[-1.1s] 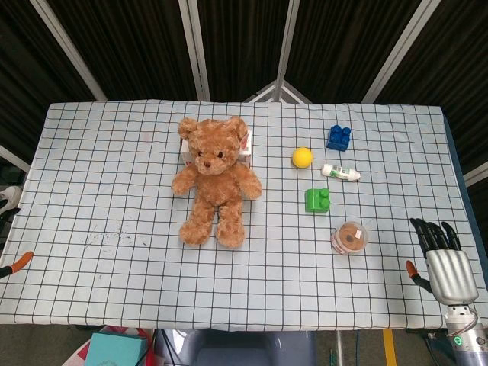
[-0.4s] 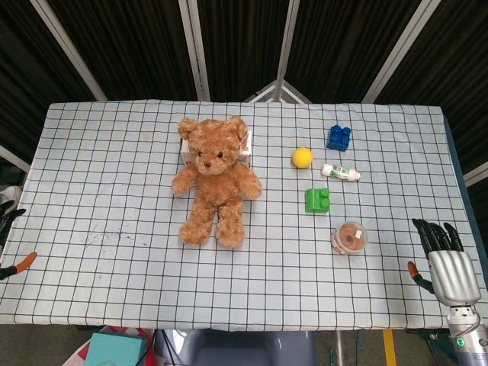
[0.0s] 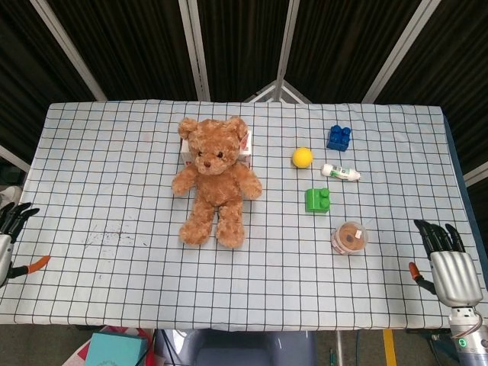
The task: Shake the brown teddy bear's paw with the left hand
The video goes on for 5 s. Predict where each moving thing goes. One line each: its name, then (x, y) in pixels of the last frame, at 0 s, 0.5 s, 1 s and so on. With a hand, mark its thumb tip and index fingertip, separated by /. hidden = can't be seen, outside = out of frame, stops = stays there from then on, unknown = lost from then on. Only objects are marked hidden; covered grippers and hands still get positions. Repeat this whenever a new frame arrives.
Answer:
brown teddy bear: (216, 181) (216, 181) (216, 181) (216, 181) (216, 181) (216, 181) (213, 180) (212, 180) (215, 180) (217, 181) (205, 181)
left hand: (50, 257)/(39, 210) (107, 235)/(95, 188) (158, 197)/(149, 165) (189, 198)/(181, 163) (194, 197)/(187, 165) (189, 187)/(185, 166) (185, 185)/(181, 169) (185, 184)/(178, 171) (187, 182)/(180, 170) (189, 183)/(183, 171) (180, 187)/(174, 174)

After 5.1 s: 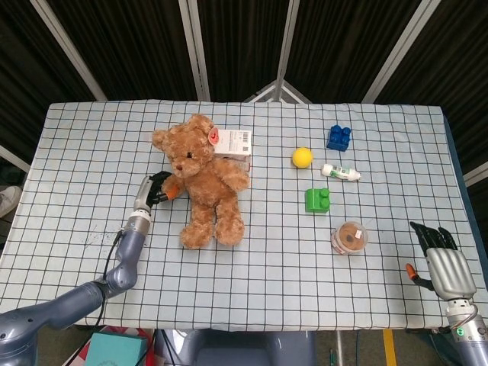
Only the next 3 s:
brown teddy bear: (203, 181) (219, 182) (215, 182) (211, 182) (214, 182) (213, 181) (209, 182)
left hand: (178, 188)/(172, 175) (188, 178)/(183, 166) (184, 178)/(180, 166) (181, 180)/(178, 167) (186, 179)/(182, 167) (190, 186)/(177, 160) (146, 197)/(127, 157)

